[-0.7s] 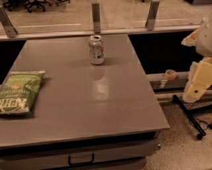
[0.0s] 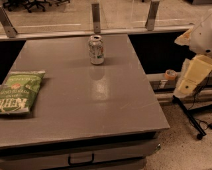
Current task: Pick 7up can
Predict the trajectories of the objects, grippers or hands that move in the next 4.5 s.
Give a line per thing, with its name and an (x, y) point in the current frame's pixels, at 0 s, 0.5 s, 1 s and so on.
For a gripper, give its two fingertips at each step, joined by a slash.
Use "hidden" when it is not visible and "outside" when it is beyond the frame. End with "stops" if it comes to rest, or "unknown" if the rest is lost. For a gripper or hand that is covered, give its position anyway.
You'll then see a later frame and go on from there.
robot gripper: (177, 95)/(176, 41) (144, 79)/(149, 36) (119, 67)/(133, 31) (111, 63)/(129, 29) (105, 63)/(125, 32) (100, 65)/(120, 36) (95, 68)/(116, 41) (91, 67)/(112, 41) (88, 62)/(104, 43) (85, 55)/(96, 44)

